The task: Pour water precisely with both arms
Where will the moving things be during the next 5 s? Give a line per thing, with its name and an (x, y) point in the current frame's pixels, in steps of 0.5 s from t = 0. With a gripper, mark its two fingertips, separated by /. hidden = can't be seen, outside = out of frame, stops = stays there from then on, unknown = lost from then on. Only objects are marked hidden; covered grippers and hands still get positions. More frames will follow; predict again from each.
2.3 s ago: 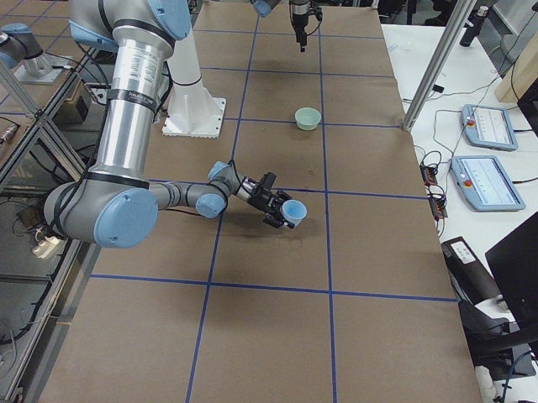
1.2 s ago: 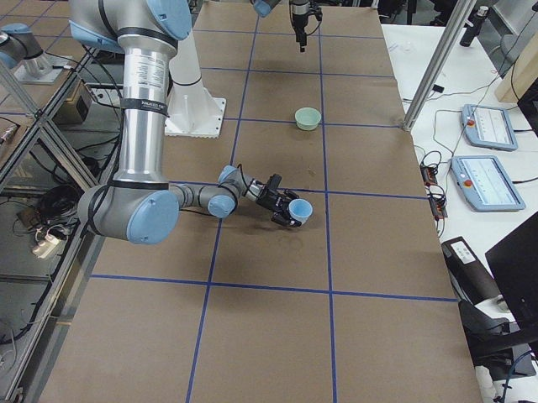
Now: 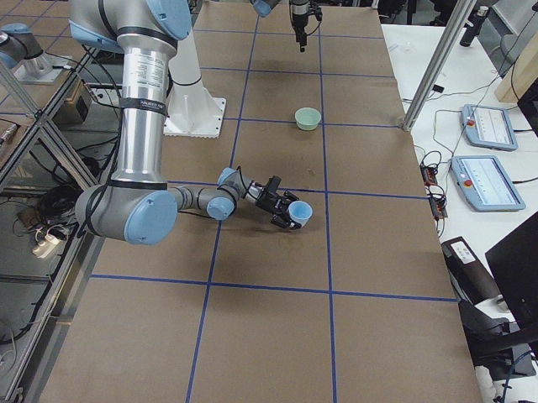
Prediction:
robot's right gripper: (307, 213)/(301, 227) (307, 214)/(301, 227) (306, 214)/(300, 229) (306, 212)/(299, 230) (304, 212)/(297, 230) (299, 212)/(292, 230) (293, 208)/(287, 226) (287, 208)/(282, 226) (283, 200)/(277, 219) (285, 189)/(280, 207) (294, 194)/(291, 211)

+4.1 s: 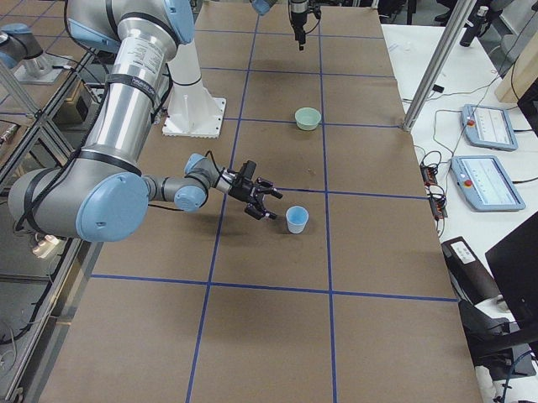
pale green bowl: (308, 118) (308, 118) (308, 118) (308, 118) (308, 118) (308, 118) (308, 118) (308, 117) (308, 114) (308, 111) (310, 87)
robot's left gripper: (299, 40)/(303, 49) (299, 40)/(302, 49) (300, 42)/(303, 51) (300, 56)/(304, 64) (308, 74)/(314, 79) (308, 95)/(312, 101) (304, 104)/(308, 110) (304, 108)/(308, 114) (305, 112)/(306, 115) (306, 109)/(306, 109) (310, 84)/(311, 84)
robot's right gripper: (282, 199)/(277, 218) (286, 189)/(281, 206) (294, 195)/(292, 212) (298, 210)/(301, 231) (312, 226)/(321, 249) (310, 230)/(319, 255) (305, 233)/(312, 259) stops

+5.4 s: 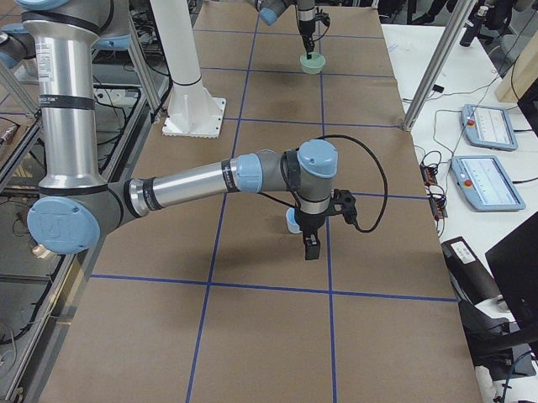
pale green bowl: (313, 63) (314, 48) (316, 35) (312, 34) (308, 33) (305, 33) (303, 35) (302, 38) (300, 40) stops
robot's left gripper: (311, 58)/(311, 59) (313, 40)/(313, 40) (316, 30)/(316, 30) (313, 28)/(313, 29) (308, 29)/(308, 29) (305, 29)/(305, 29) (303, 31)/(303, 31) (301, 35)/(301, 35) (299, 32)/(300, 36) (302, 29)/(303, 34) (312, 15)/(311, 23)
robot's right gripper: (303, 231)/(309, 258) (304, 229)/(310, 256) (305, 228)/(311, 255) (306, 228)/(311, 255) (306, 229)/(310, 256) (305, 230)/(310, 257) (305, 230)/(310, 257) (305, 231)/(310, 258) (305, 231)/(310, 258) (302, 233)/(306, 261) (294, 239)/(298, 267)

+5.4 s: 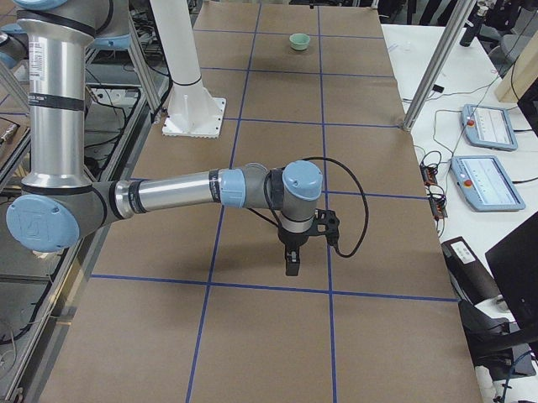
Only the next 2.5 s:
robot's left gripper: outside/(313, 8) outside stops
robot's right gripper: (288, 244)/(290, 273) (281, 246)/(280, 275) (284, 246)/(283, 275) (284, 258)/(283, 287) (285, 268)/(285, 298) (287, 258)/(287, 287)

